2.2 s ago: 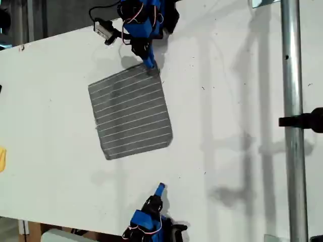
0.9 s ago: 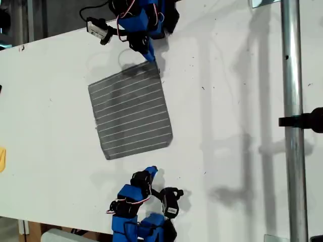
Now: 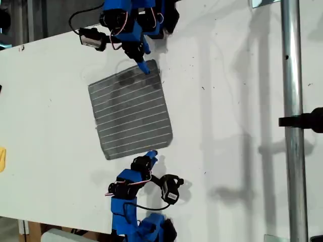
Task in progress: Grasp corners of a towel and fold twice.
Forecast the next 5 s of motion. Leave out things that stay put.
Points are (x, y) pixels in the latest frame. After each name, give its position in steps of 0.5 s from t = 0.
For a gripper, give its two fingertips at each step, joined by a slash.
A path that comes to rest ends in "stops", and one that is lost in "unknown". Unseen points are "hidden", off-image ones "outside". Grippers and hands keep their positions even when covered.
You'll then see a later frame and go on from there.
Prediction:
robot's left gripper: (155, 152)/(154, 156) (155, 154)/(154, 158) (155, 154)/(154, 158) (155, 155)/(154, 160) (155, 155)/(154, 160) (155, 158)/(154, 163) (154, 162)/(154, 166) (152, 151)/(148, 159) (157, 135)/(151, 143) (169, 140)/(163, 148) (169, 138)/(163, 146)
robot's right gripper: (147, 51)/(146, 67) (150, 56)/(149, 72) (150, 59)/(147, 73) (149, 60)/(146, 74) (145, 55)/(142, 70) (150, 59)/(148, 74) (149, 63)/(149, 64) (149, 64)/(149, 65) (149, 64)/(149, 65) (150, 65)/(150, 65) (151, 68)/(151, 68)

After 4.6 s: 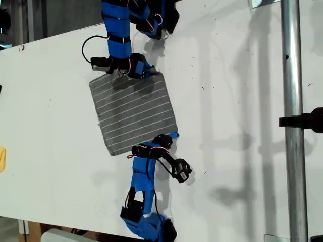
gray striped towel: (134, 108) (134, 108) (134, 109) (133, 110) (131, 113) (130, 115) (131, 115) (130, 115) (135, 118) (147, 120) (142, 117)
robot's left gripper: (170, 140)/(164, 148) (168, 138)/(161, 147) (165, 135)/(159, 143) (170, 138)/(165, 146) (166, 148)/(166, 148) (161, 156)/(158, 163) (157, 149)/(153, 158) (162, 148)/(161, 151) (161, 153)/(160, 153) (171, 160)/(170, 161) (152, 157)/(151, 157)
robot's right gripper: (151, 65)/(151, 65) (150, 69)/(150, 69) (151, 70)/(151, 70) (151, 71)/(151, 71) (152, 73)/(152, 73) (151, 74)/(151, 74) (151, 74)/(151, 74) (152, 74)/(152, 74) (157, 79)/(157, 79) (175, 85)/(175, 85) (149, 78)/(149, 78)

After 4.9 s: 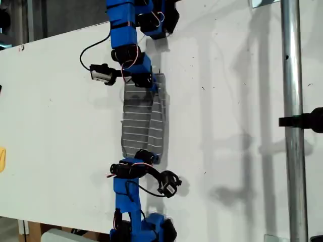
gray striped towel: (144, 117) (133, 116) (132, 116) (134, 116) (135, 116) (135, 119) (135, 119) (135, 119) (135, 119) (134, 122) (137, 119)
robot's left gripper: (156, 158)/(155, 158) (128, 152)/(128, 152) (119, 156)/(119, 156) (135, 154)/(135, 155) (137, 156)/(135, 163) (136, 163)/(134, 171) (132, 172)/(131, 178) (154, 183)/(153, 186) (162, 185)/(162, 186) stops
robot's right gripper: (154, 79)/(154, 79) (120, 73)/(120, 73) (123, 75)/(123, 75) (131, 72)/(131, 72) (138, 71)/(138, 75) (132, 64)/(132, 76) (134, 58)/(132, 73) (154, 44)/(150, 61) (147, 54)/(143, 71) (143, 71)/(140, 87) (142, 88)/(142, 91)

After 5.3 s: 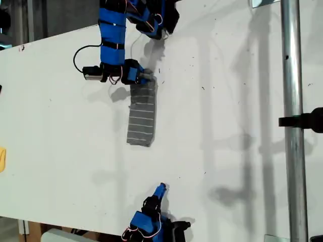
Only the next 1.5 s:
gray striped towel: (142, 108) (154, 100) (151, 109) (151, 109)
robot's right gripper: (144, 71)/(144, 72) (147, 90)/(147, 91) (129, 100)/(127, 108) (148, 70)/(148, 70)

